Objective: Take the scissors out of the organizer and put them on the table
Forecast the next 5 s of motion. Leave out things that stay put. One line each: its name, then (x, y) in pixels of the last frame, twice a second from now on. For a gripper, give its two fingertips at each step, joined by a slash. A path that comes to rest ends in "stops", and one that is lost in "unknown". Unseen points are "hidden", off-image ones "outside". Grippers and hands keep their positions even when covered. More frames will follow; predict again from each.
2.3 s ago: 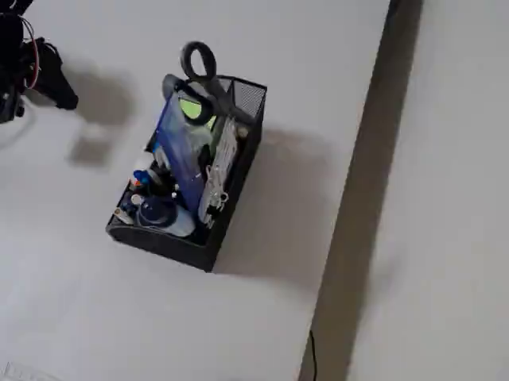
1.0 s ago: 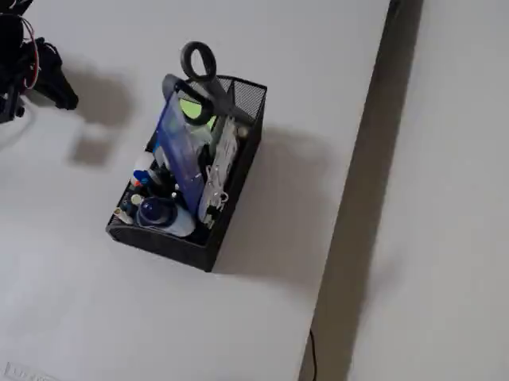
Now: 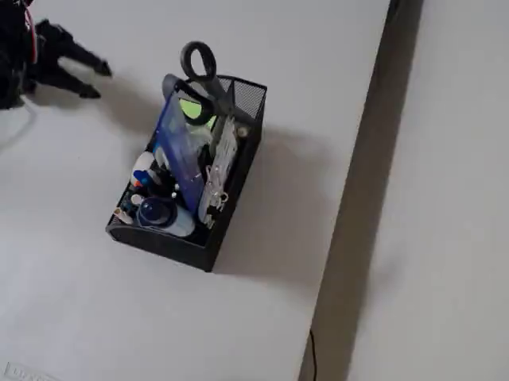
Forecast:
black-handled scissors: (208, 90) (208, 90) (208, 90) (208, 90) (198, 56) (188, 22) (169, 14) (137, 46) (105, 79) (97, 102) (95, 123)
black robot gripper: (100, 96)/(111, 75) (131, 95)/(135, 59) (153, 93)/(159, 56) (173, 91)/(183, 56) outside outside outside outside (55, 96)/(60, 87) (52, 120)/(59, 111) (48, 150)/(58, 141)

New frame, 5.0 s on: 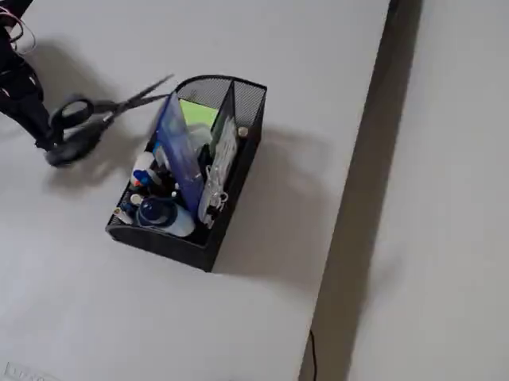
black-handled scissors: (95, 123) (105, 128) (115, 133) (121, 137) stops
black robot gripper: (48, 150)/(58, 141) (54, 133)/(62, 124) (60, 115)/(66, 108) (64, 105)/(69, 98) stops

